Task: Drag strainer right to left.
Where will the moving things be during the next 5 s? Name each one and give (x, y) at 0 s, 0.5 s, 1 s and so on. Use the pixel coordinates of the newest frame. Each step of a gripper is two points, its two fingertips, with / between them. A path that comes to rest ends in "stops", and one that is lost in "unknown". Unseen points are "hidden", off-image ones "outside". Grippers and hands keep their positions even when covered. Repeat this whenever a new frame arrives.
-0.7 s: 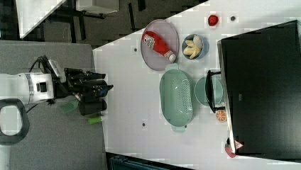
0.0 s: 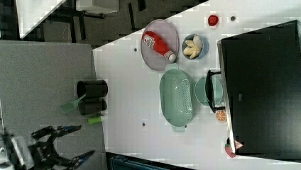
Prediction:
green oval strainer: (176, 98) (176, 98) (176, 98) (176, 98) (174, 97) (171, 97) (165, 98) (152, 102) (140, 104) (134, 104) (128, 103)
black robot gripper: (81, 127)/(95, 151) (120, 112)/(129, 134) (158, 97)/(163, 116) (174, 87)/(177, 106) (176, 89)/(179, 107) (175, 92)/(178, 109) (168, 92)/(169, 110) (154, 96)/(156, 112) (142, 99)/(144, 114) (134, 98)/(137, 113) (127, 97)/(130, 113)

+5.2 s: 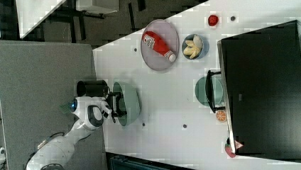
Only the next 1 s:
black robot gripper: (124, 96)/(127, 113) (123, 97)/(126, 112) (118, 98)/(121, 113)

